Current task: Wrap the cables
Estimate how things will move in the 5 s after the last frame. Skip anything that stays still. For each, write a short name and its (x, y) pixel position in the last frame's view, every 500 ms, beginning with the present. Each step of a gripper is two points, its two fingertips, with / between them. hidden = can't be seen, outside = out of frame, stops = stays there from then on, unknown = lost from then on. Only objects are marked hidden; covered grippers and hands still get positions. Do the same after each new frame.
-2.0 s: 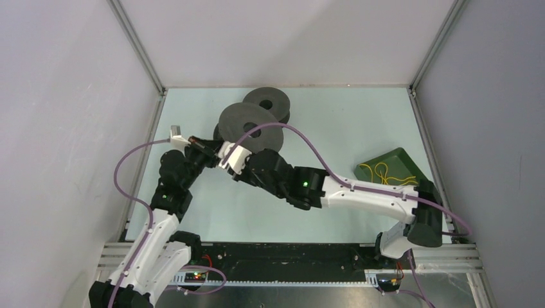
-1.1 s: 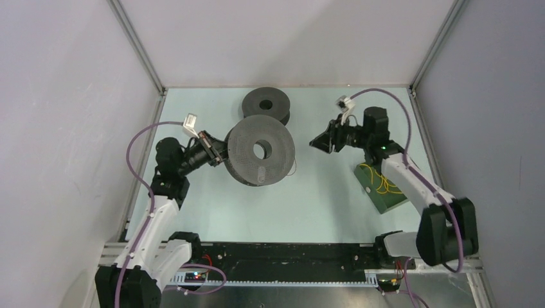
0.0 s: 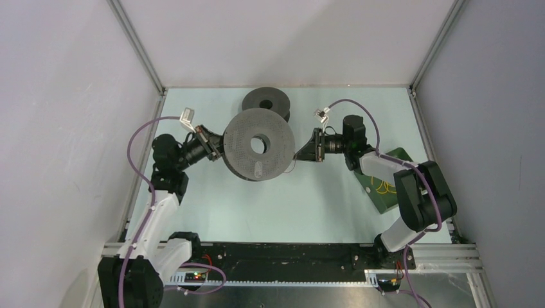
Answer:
dark grey spool: (258, 145) (255, 141) (253, 138) (252, 136) (251, 134) stops
robot's right gripper: (293, 157)/(293, 157) (285, 154)/(285, 154) (274, 144)/(274, 144) (273, 136)/(273, 136) (267, 137)/(267, 137) (265, 139)/(265, 139) (268, 144)/(268, 144) (267, 144)/(267, 144) (267, 141)/(267, 141) (261, 141)/(261, 141) (261, 141)/(262, 142)

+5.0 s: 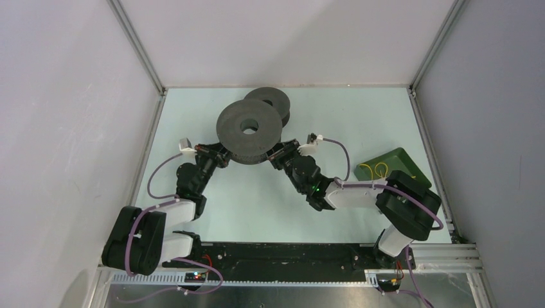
dark grey spool: (249, 132) (249, 132) (250, 132) (250, 132) (250, 133) (250, 133) (249, 131) (250, 131) (257, 137) (263, 150) (265, 156)
robot's left gripper: (236, 137)/(236, 137) (235, 137)/(235, 137) (236, 137)/(236, 137) (236, 137)/(236, 137) (236, 138)/(236, 138) (236, 137)/(236, 137) (236, 137)/(236, 137) (236, 134)/(236, 134) (244, 141)/(244, 141) (249, 153)/(249, 153) (250, 157)/(250, 156)
robot's right gripper: (261, 141)/(262, 142) (272, 143)/(273, 144) (275, 142)/(275, 143) (270, 142)/(270, 142) (266, 142)/(267, 144) (270, 141)/(273, 144) (275, 142)/(278, 144) (288, 144)/(291, 146) (304, 142)/(307, 144) stops

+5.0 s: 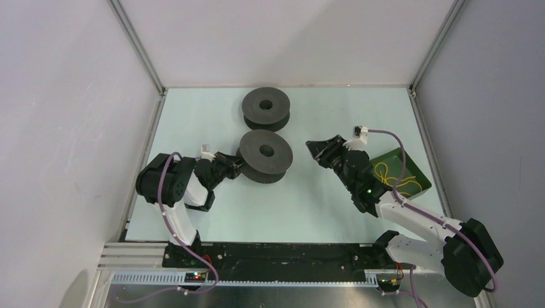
dark grey spool: (265, 157) (263, 159) (258, 161) (257, 162) (256, 164) (256, 164) (255, 164) (255, 165) (255, 165) (259, 163) (260, 161)
robot's left gripper: (250, 157)/(250, 156) (248, 161)/(248, 157) (242, 163)/(243, 159) (241, 170)/(242, 165) (241, 170)/(242, 165) (241, 171)/(242, 166) (242, 171)/(242, 166) (240, 170)/(241, 165) (242, 172)/(243, 167) (246, 171)/(247, 166) (248, 171)/(249, 167)
robot's right gripper: (308, 142)/(311, 144) (310, 143)/(314, 145) (311, 146)/(315, 148) (297, 154)/(301, 156) (284, 155)/(288, 157) (285, 159)/(285, 159) (282, 168)/(282, 168) (280, 169)/(280, 169) (282, 162)/(282, 162) (279, 163)/(279, 163) (273, 171)/(273, 171)

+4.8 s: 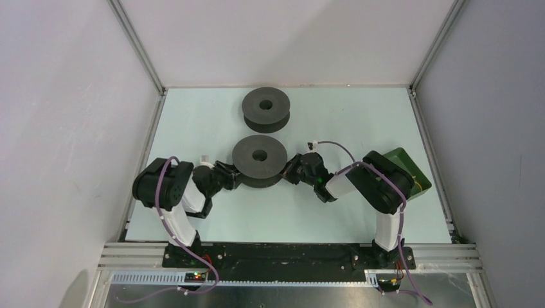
robot's left gripper: (248, 171)/(249, 166) (248, 172)/(249, 167) (248, 172)/(249, 167) (248, 173)/(248, 167) (246, 174)/(247, 168) (244, 177)/(245, 169) (241, 180)/(242, 172) (236, 179)/(237, 171) stops
robot's right gripper: (274, 169)/(274, 169) (274, 173)/(274, 173) (276, 172)/(277, 172) (276, 171)/(277, 171) (277, 168)/(278, 169) (278, 169)/(279, 169) (287, 169)/(288, 169) (292, 151)/(294, 153) (284, 148)/(286, 150) (278, 155)/(279, 155) (276, 158)/(276, 158)

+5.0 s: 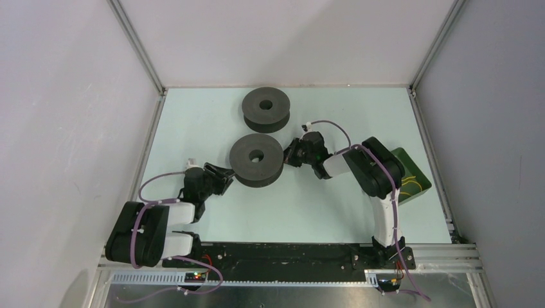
yellow cable: (388, 178) (388, 178) (388, 178) (388, 178) hidden (388, 178) (388, 178) (388, 178) (389, 150) (389, 113) (384, 88)
robot's left gripper: (232, 178)/(235, 170) (232, 179)/(236, 171) (233, 178)/(236, 170) (233, 177)/(236, 169) (229, 173)/(232, 165) (215, 152)/(223, 145) (214, 143)/(233, 146) (218, 158)/(238, 162) (213, 159)/(235, 162) (206, 160)/(229, 161) (208, 160)/(228, 161)
robot's right gripper: (276, 158)/(276, 158) (274, 160)/(274, 160) (272, 161)/(272, 161) (278, 161)/(279, 161) (284, 159)/(285, 159) (297, 149)/(299, 150) (349, 146)/(359, 148) (368, 164)/(376, 164) (365, 169)/(371, 168) (388, 127)/(388, 127) (414, 52)/(414, 52)

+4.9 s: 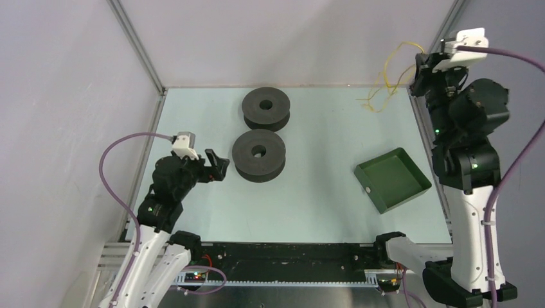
yellow cable: (390, 79) (334, 153) (295, 167) (299, 172) (289, 167) (279, 161) (276, 159) (273, 158) stops
robot's left gripper: (206, 160)/(228, 160) (239, 143)/(252, 153) (275, 140)/(286, 152) (292, 150)/(293, 151) (282, 142)/(282, 142) (275, 139)/(275, 139) (273, 139)/(273, 139) (268, 137)/(268, 137) (267, 137)/(267, 137) stops
robot's right gripper: (418, 54)/(418, 54) (338, 120)/(338, 120) (304, 144)/(304, 144) (305, 144)/(305, 144) (312, 157)/(316, 155) (301, 186)/(310, 182) (269, 204)/(276, 195) (276, 199)/(281, 193) (279, 186)/(287, 178) (270, 182)/(275, 176) (272, 176)/(272, 176)

